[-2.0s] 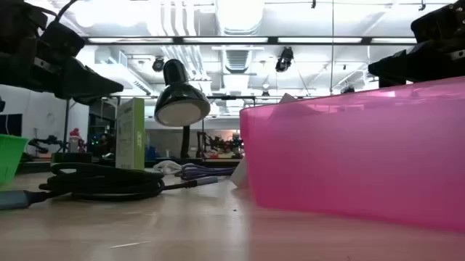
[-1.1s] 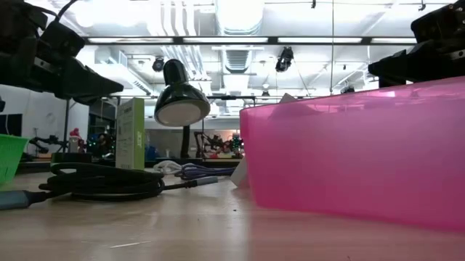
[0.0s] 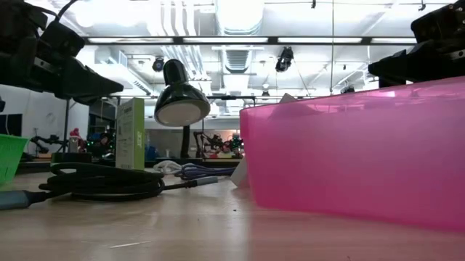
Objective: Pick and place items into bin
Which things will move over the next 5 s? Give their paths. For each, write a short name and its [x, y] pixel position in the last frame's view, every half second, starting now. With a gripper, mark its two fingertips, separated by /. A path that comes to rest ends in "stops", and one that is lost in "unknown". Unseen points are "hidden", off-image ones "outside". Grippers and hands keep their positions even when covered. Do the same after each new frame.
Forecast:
robot's left gripper: [117, 97]/[117, 97] [117, 97]/[117, 97] [117, 97]/[117, 97] [117, 97]/[117, 97] [117, 97]/[117, 97] [117, 97]/[117, 97] [117, 97]/[117, 97] [117, 97]/[117, 97] [120, 88]/[120, 88] [124, 42]/[124, 42] [129, 50]/[129, 50]
robot's right gripper: [371, 68]/[368, 69] [371, 68]/[368, 69] [371, 68]/[368, 69] [371, 68]/[368, 69] [371, 68]/[368, 69] [371, 68]/[368, 69] [371, 68]/[368, 69] [371, 68]/[368, 69] [370, 48]/[367, 49] [370, 35]/[368, 36] [373, 21]/[371, 21]

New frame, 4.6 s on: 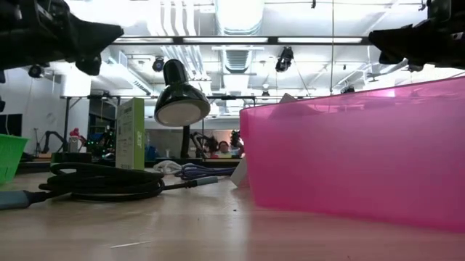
robot's left gripper: [124, 40]/[124, 40] [131, 55]/[130, 53] [140, 24]/[133, 16] [151, 30]/[144, 25] [159, 35]/[150, 31] [161, 39]/[150, 36] [162, 60]/[150, 58] [151, 78]/[137, 78] [156, 79]/[134, 79] [151, 88]/[128, 90] [143, 110]/[120, 116]
robot's right gripper: [370, 35]/[368, 36] [374, 17]/[372, 17] [373, 18]/[371, 19] [372, 21]/[370, 21] stops

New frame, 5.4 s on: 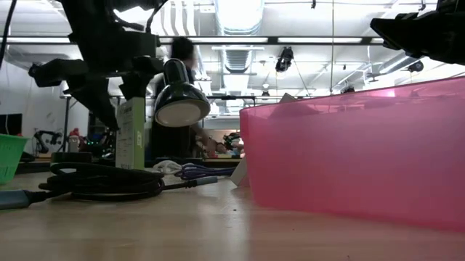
green and white Acer box: [130, 137] [130, 137] [130, 137] [130, 137] [132, 138] [137, 139] [135, 132] [128, 120] [121, 107] [90, 84] [48, 62]
robot's left gripper: [140, 118]/[117, 127] [142, 115]/[120, 123] [142, 115]/[119, 123] [142, 115]/[120, 123] [140, 116]/[123, 122] [135, 118]/[128, 120] [136, 113]/[133, 114] [132, 100]/[130, 101] [118, 84]/[117, 84] [91, 60]/[90, 59] [42, 39]/[40, 38]

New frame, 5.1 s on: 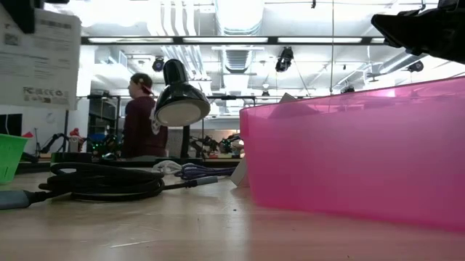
green and white Acer box: [39, 58] [11, 60] [2, 67] [0, 85] [0, 95] [0, 106] [0, 117] [0, 118] [0, 122] [0, 129] [0, 134]
robot's left gripper: [34, 32]/[31, 31] outside outside outside outside outside outside outside outside outside outside

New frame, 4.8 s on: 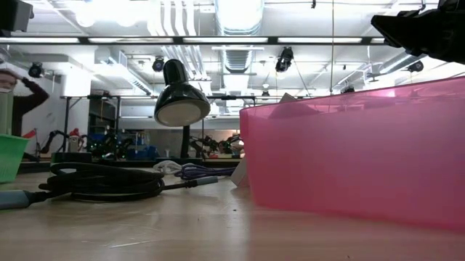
robot's left gripper: outside outside outside outside outside outside outside outside outside outside [90, 60]/[85, 62]

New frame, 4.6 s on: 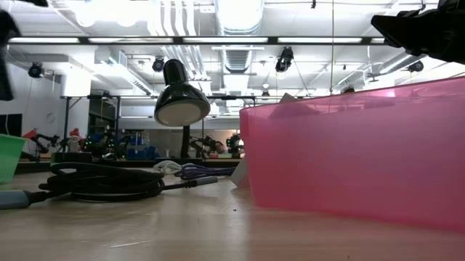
robot's left gripper: [9, 94]/outside [102, 54]/[97, 57] [122, 49]/[119, 53] [121, 50]/[121, 50] [119, 54]/[118, 54] [122, 50]/[122, 50] [125, 61]/[125, 61] [128, 52]/[128, 53] [132, 36]/[133, 36] [135, 29]/[135, 30] outside
robot's right gripper: [372, 20]/[370, 20] [372, 20]/[370, 20] [373, 20]/[371, 20] [381, 13]/[378, 13] [366, 34]/[359, 34] outside outside outside [341, 7]/[314, 12] [334, 22]/[311, 23] [334, 19]/[311, 22]

